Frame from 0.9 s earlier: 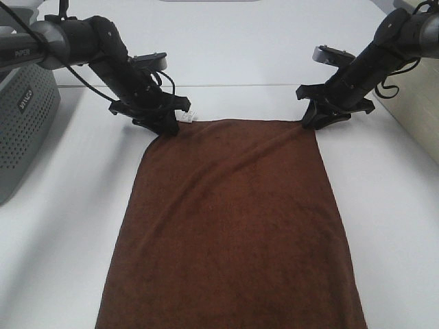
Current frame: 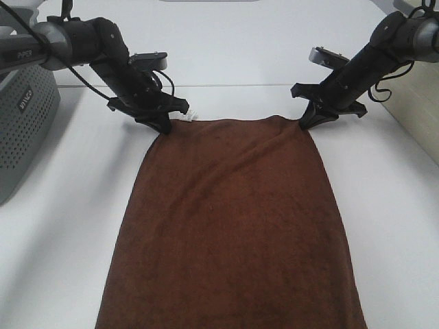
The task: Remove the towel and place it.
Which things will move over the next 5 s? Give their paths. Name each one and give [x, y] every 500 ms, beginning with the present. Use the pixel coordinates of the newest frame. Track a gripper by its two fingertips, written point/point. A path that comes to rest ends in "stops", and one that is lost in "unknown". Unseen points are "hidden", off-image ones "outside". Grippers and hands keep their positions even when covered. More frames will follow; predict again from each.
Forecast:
brown towel: [233, 234] [230, 229] [236, 216] [235, 215] [233, 215] [233, 214] [233, 214] [233, 218] stops
left gripper: [167, 134]/[171, 130] [163, 110]/[167, 106] [162, 90]/[166, 86] [163, 89]/[167, 85] [165, 89]/[168, 85] [166, 90]/[169, 85] [166, 90]/[169, 86] [165, 91]/[168, 87] [166, 78]/[180, 68] [163, 59]/[174, 52] outside
right gripper: [303, 129]/[300, 125] [307, 116]/[304, 112] [307, 84]/[303, 80] [304, 85]/[301, 81] [301, 86]/[298, 82] [300, 86]/[298, 82] [302, 85]/[299, 81] [299, 89]/[297, 85] [310, 67]/[289, 63] [315, 41]/[285, 35] outside

